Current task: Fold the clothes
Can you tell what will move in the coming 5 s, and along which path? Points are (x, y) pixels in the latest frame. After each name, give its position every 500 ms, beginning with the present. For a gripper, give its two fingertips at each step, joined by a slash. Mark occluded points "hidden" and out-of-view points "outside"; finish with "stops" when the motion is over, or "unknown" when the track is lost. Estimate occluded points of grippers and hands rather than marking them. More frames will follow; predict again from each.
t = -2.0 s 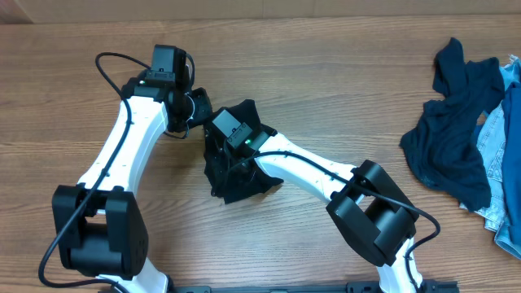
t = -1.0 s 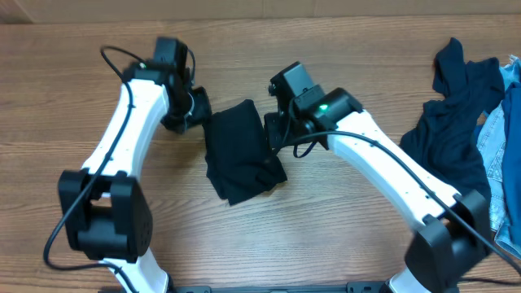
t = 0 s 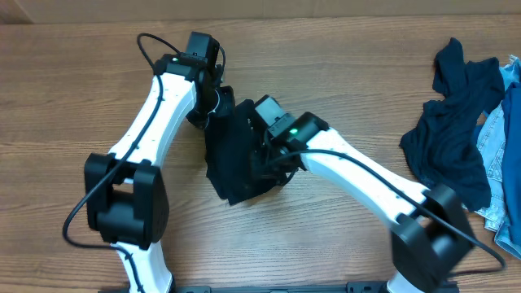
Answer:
robot's left gripper: (225, 118)/(225, 118) (222, 120)/(222, 120) (219, 123)/(219, 123) (205, 130)/(210, 129) (177, 108)/(178, 108) (227, 184)/(229, 184) (222, 213)/(227, 212) (220, 154)/(253, 152) (171, 160)/(202, 138) (212, 163)/(235, 144) (228, 154)/(230, 153)
robot's right gripper: (258, 171)/(258, 171) (246, 195)/(246, 195) (266, 153)/(266, 153) (264, 175)/(265, 175) (267, 141)/(267, 141) (255, 127)/(255, 127) (244, 133)/(244, 133) (270, 103)/(292, 107) (301, 110)/(330, 120) (302, 115)/(332, 125) (303, 117)/(331, 125)

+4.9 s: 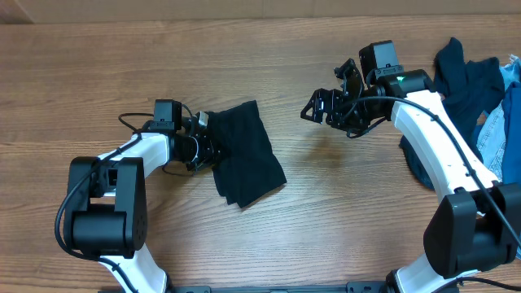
folded black garment: (243, 153) (243, 140) (183, 117) (111, 107) (64, 117) (62, 124) (60, 131) stops
robot's left gripper: (227, 155)/(229, 154) (228, 136)/(230, 135) (177, 111)/(178, 110) (98, 103)/(99, 101) (57, 118)/(58, 117) (40, 133)/(44, 119) outside/(19, 88) (58, 127)/(58, 127) (209, 125)/(237, 136) (79, 135)/(110, 124) (22, 163)/(52, 137)
robot's right gripper: (302, 116)/(331, 125) (305, 119)/(334, 128) (306, 120)/(334, 129) (307, 123)/(335, 132) (308, 128)/(336, 137) (308, 129)/(336, 138) (308, 126)/(335, 134) (318, 131)/(327, 133) (382, 82)/(408, 91) (376, 88)/(410, 100) (289, 113)/(318, 117)

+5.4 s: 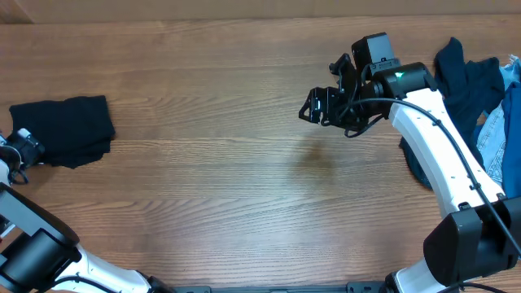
robot's left gripper: (14, 167)/(38, 144) (28, 151)/(29, 151) (4, 167)/(34, 138) (165, 116)/(212, 134) (182, 118)/(227, 140) (182, 119)/(226, 141) (182, 118)/(226, 140) (182, 118)/(226, 140) (140, 117)/(190, 131) (161, 182)/(202, 195) (161, 180)/(203, 193)
robot's right gripper: (301, 116)/(330, 122) (303, 120)/(332, 127) (304, 122)/(333, 128) (358, 71)/(398, 77) (359, 87)/(400, 95) (392, 124)/(448, 111) (358, 194)/(399, 183) (352, 196)/(391, 186) stops

